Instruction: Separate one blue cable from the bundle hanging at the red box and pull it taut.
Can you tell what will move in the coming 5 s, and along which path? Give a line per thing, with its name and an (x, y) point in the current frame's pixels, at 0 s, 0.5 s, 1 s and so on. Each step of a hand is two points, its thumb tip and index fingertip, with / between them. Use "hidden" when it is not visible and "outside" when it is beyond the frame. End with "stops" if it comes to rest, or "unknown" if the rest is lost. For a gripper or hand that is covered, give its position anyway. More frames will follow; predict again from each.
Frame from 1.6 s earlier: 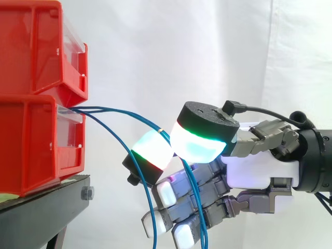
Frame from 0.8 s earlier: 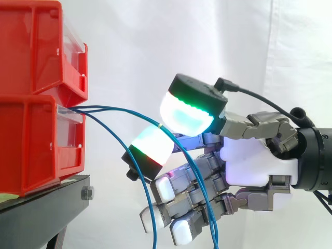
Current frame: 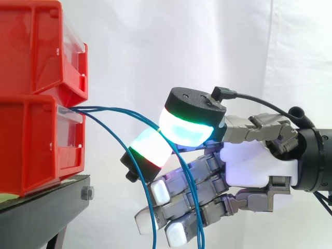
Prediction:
five-fingered robot hand: (177, 136)/(157, 139) (183, 145)/(157, 140) (189, 154)/(158, 141) (182, 140)/(160, 140) (177, 136)/(158, 140) (175, 136)/(156, 140) (174, 136)/(155, 140) (173, 136)/(155, 140) (172, 135)/(153, 140) (170, 133)/(151, 139) (170, 133)/(150, 138)

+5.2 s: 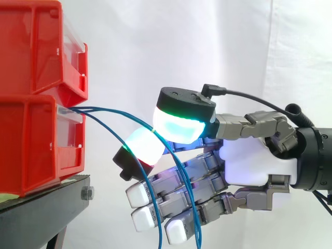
blue cable with yellow band: (162, 140) (164, 137) (164, 136) (163, 136) (161, 136) (158, 138) (155, 142) (153, 143) (155, 138) (158, 133) (160, 131)
plain blue cable: (161, 141) (162, 139) (162, 138) (162, 137) (160, 137) (158, 139) (155, 143) (152, 144) (155, 140) (158, 135) (161, 133)
five-fingered robot hand: (170, 134)/(150, 139) (177, 136)/(154, 138) (172, 132)/(153, 136) (168, 129)/(151, 134) (167, 130)/(149, 134) (166, 132)/(146, 135) (168, 123)/(145, 139) (171, 112)/(144, 143) (171, 122)/(146, 137) (171, 132)/(148, 132) (172, 124)/(149, 130)

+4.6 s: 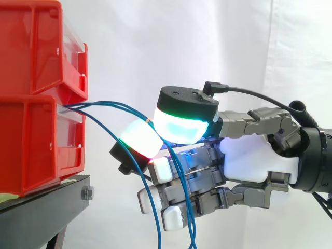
blue cable with yellow band: (158, 132) (161, 130) (163, 129) (165, 128) (165, 127) (164, 127) (166, 124) (165, 123) (162, 126) (162, 127) (167, 121)
plain blue cable: (158, 134) (161, 133) (165, 131) (167, 130) (166, 129) (165, 129) (167, 126) (167, 126) (163, 129) (163, 129) (168, 124)
five-fingered robot hand: (171, 134)/(149, 131) (172, 122)/(150, 130) (173, 110)/(150, 128) (173, 101)/(151, 127) (169, 110)/(150, 126) (165, 118)/(149, 125) (176, 104)/(150, 122) (178, 102)/(150, 121) (168, 116)/(148, 123) (166, 119)/(148, 124) (175, 96)/(150, 119)

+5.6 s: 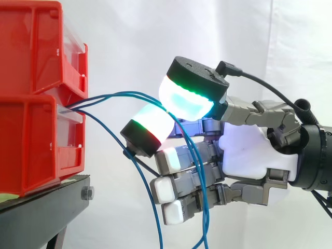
blue cable with yellow band: (170, 114) (165, 123) (166, 125) (171, 121) (171, 119) (168, 119) (165, 119) (164, 120) (165, 115) (168, 104) (172, 100)
plain blue cable: (171, 115) (166, 125) (166, 127) (173, 123) (173, 122) (170, 122) (168, 123) (166, 124) (168, 119) (176, 110) (183, 109)
five-fingered robot hand: (177, 110)/(160, 115) (169, 115)/(153, 122) (167, 117)/(152, 123) (176, 107)/(156, 120) (177, 108)/(157, 119) (173, 113)/(155, 119) (170, 113)/(153, 119) (168, 114)/(153, 120) (168, 109)/(153, 114) (170, 97)/(155, 103) (171, 90)/(155, 99)

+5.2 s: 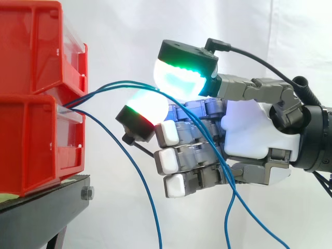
blue cable with yellow band: (173, 101) (183, 93) (177, 95) (171, 97) (168, 99) (170, 100) (173, 100) (175, 97) (178, 94) (177, 92) (172, 96)
plain blue cable: (186, 110) (201, 107) (191, 110) (180, 112) (172, 114) (174, 116) (177, 116) (180, 115) (185, 112) (184, 113) (178, 117)
five-fingered robot hand: (171, 90)/(154, 99) (178, 75)/(157, 94) (176, 82)/(156, 94) (175, 88)/(154, 95) (173, 93)/(153, 95) (173, 86)/(153, 95) (174, 80)/(153, 94) (176, 73)/(155, 92) (178, 69)/(157, 90) (177, 78)/(156, 88) (173, 78)/(153, 90)

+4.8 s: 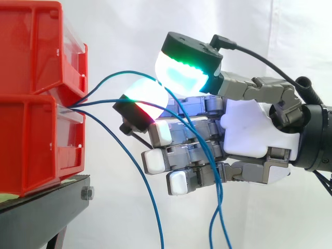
blue cable with yellow band: (172, 94) (173, 98) (174, 96) (174, 93) (171, 95) (171, 98) (175, 96) (175, 101) (175, 112) (174, 123) (178, 120)
plain blue cable: (178, 117) (177, 116) (174, 117) (173, 118) (176, 121) (178, 121) (184, 115) (183, 118) (178, 125) (173, 132) (179, 129)
five-fingered robot hand: (173, 85)/(154, 90) (174, 68)/(153, 90) (179, 68)/(156, 89) (176, 85)/(160, 87) (172, 86)/(156, 90) (170, 88)/(153, 92) (171, 82)/(154, 88) (173, 88)/(156, 94) (175, 101)/(158, 108) (177, 114)/(160, 122) (180, 111)/(164, 119)

